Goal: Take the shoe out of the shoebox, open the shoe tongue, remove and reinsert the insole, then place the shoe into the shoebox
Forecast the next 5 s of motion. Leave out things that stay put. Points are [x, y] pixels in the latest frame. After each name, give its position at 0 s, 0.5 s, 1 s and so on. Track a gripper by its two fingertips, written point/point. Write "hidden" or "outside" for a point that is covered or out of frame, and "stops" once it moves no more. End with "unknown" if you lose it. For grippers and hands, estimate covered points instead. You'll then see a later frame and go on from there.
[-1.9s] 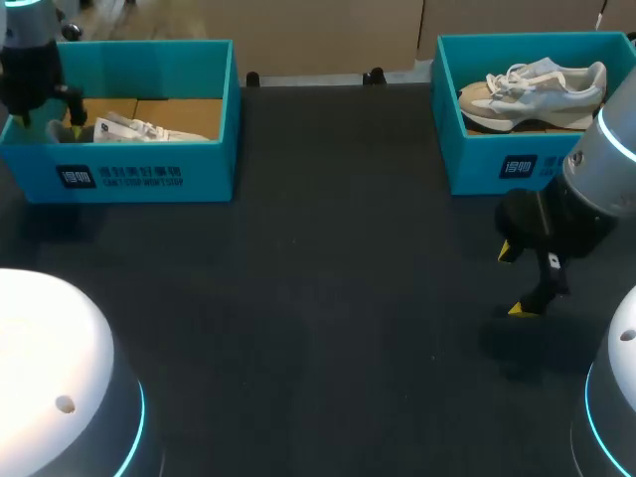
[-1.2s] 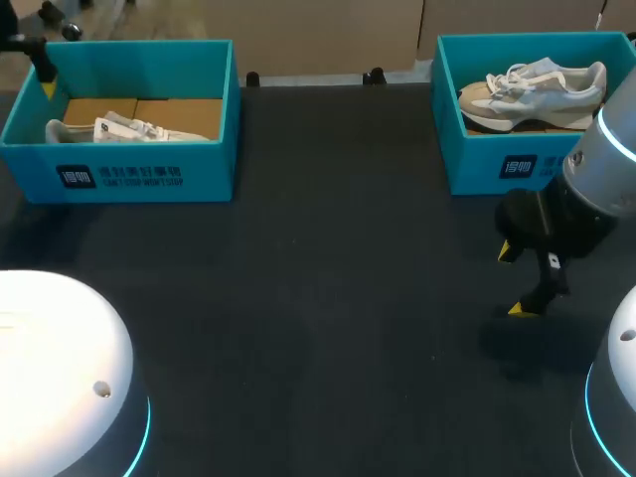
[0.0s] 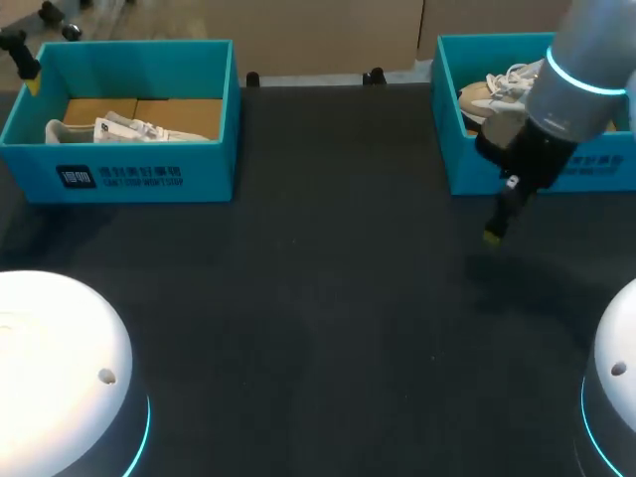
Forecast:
robot's right gripper: [491, 240]/[515, 208] [487, 195]/[529, 176] [493, 181]/[543, 171] [533, 152]/[588, 141] [556, 123]/[612, 113] [572, 97]/[628, 85] [574, 87]/[626, 79] [584, 70]/[634, 57] [581, 64]/[630, 52] [576, 69]/[625, 60] [575, 75]/[622, 65]

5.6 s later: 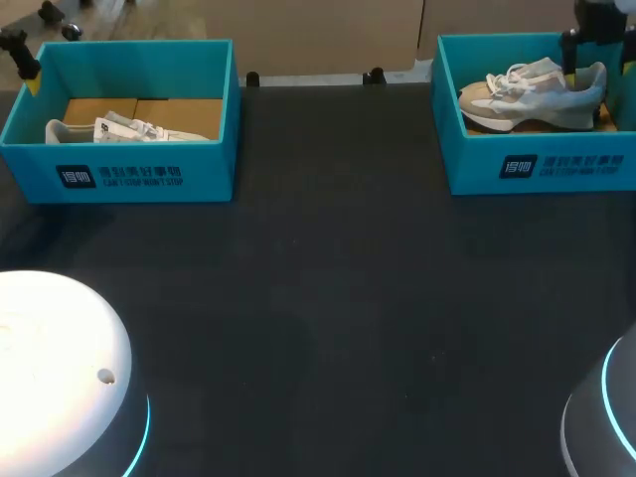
white and beige sneaker: [535, 97] [535, 97] [535, 97] [535, 97] [535, 97] [536, 97] [533, 98] [531, 92] [536, 62] [544, 40] [565, 15]
robot's right gripper: [575, 83]/[620, 73] [578, 92]/[614, 85] [575, 98]/[612, 92] [575, 104]/[611, 98] [579, 102]/[615, 98] [578, 106]/[611, 104] [586, 106]/[604, 106] [588, 102]/[596, 102] [604, 65]/[613, 65] [621, 36]/[631, 35] [631, 26]/outside

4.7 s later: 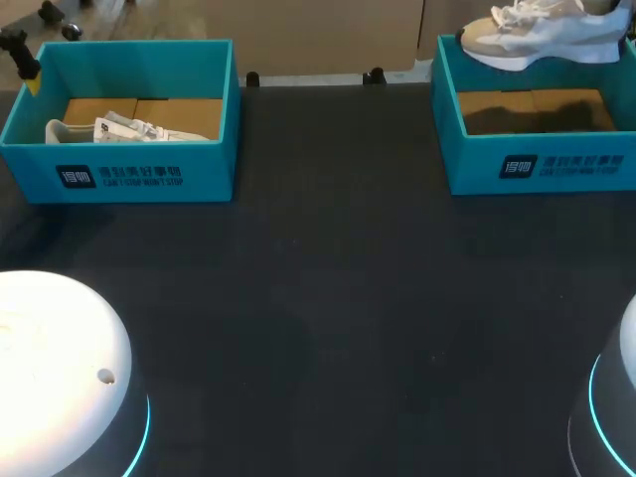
white and beige sneaker: [548, 31] [577, 5] [571, 0] [565, 6] [512, 65] [481, 115] [471, 147] [452, 188] [434, 214] [401, 244] [382, 262]
robot's right gripper: [624, 31]/[634, 30] outside outside outside [608, 72]/[619, 72] [574, 116]/[586, 116] [557, 146]/[568, 146] [543, 175]/[554, 174] [527, 208]/[538, 208] [495, 231]/[506, 231] [471, 260]/[482, 260]

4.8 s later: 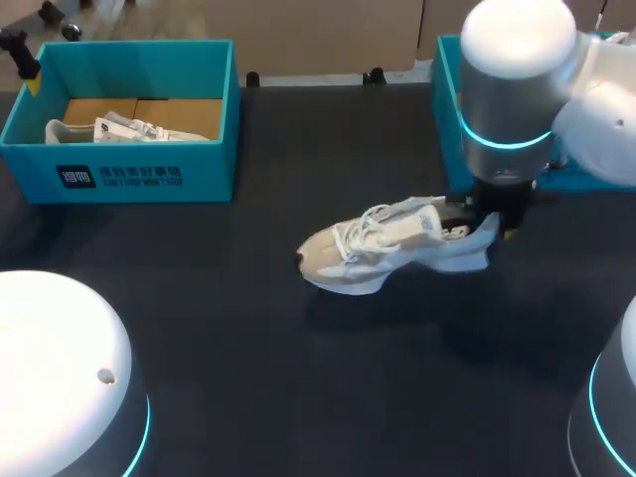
white and beige sneaker: [397, 245] [358, 287] [336, 310] [326, 319] [325, 320] [320, 320] [325, 319] stops
robot's right gripper: [490, 234]/[501, 234] [445, 278]/[456, 278] [427, 292]/[437, 291] [415, 300]/[425, 299] [413, 304]/[422, 303] [404, 304]/[433, 303] [400, 284]/[456, 284] [412, 265]/[468, 259] [430, 259]/[477, 250] [459, 257]/[481, 245] [482, 272]/[469, 254]

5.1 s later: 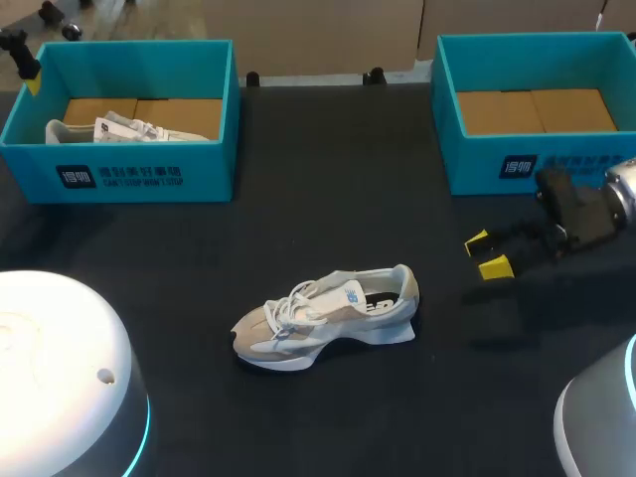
robot's right gripper: [480, 273]/[468, 252] [487, 282]/[485, 251] [476, 308]/[480, 266] [472, 315]/[474, 270] [486, 316]/[483, 271] [479, 318]/[474, 274] [454, 323]/[446, 280] [437, 321]/[428, 277] [424, 320]/[413, 276] [411, 325]/[399, 281] [402, 325]/[390, 281]

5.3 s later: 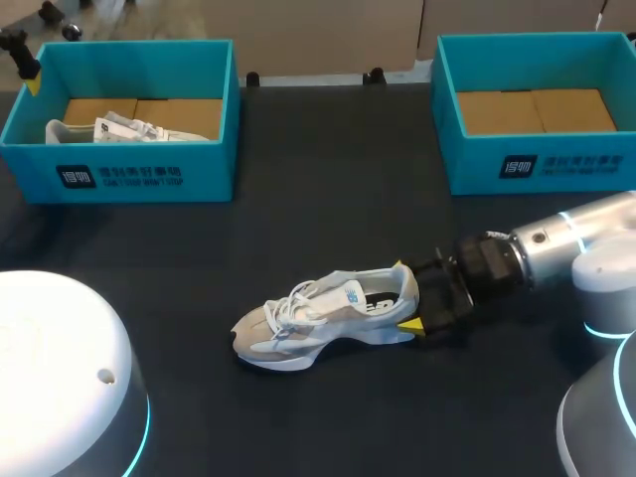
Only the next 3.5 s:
robot's left gripper: [32, 91]/outside [32, 91]/outside [32, 91]/outside [32, 91]/outside [32, 91]/outside [32, 91]/outside [32, 91]/outside [48, 98]/outside
robot's right gripper: [398, 327]/[385, 283] [390, 330]/[377, 286] [388, 331]/[375, 287] [387, 326]/[377, 290] [390, 335]/[386, 297] stops

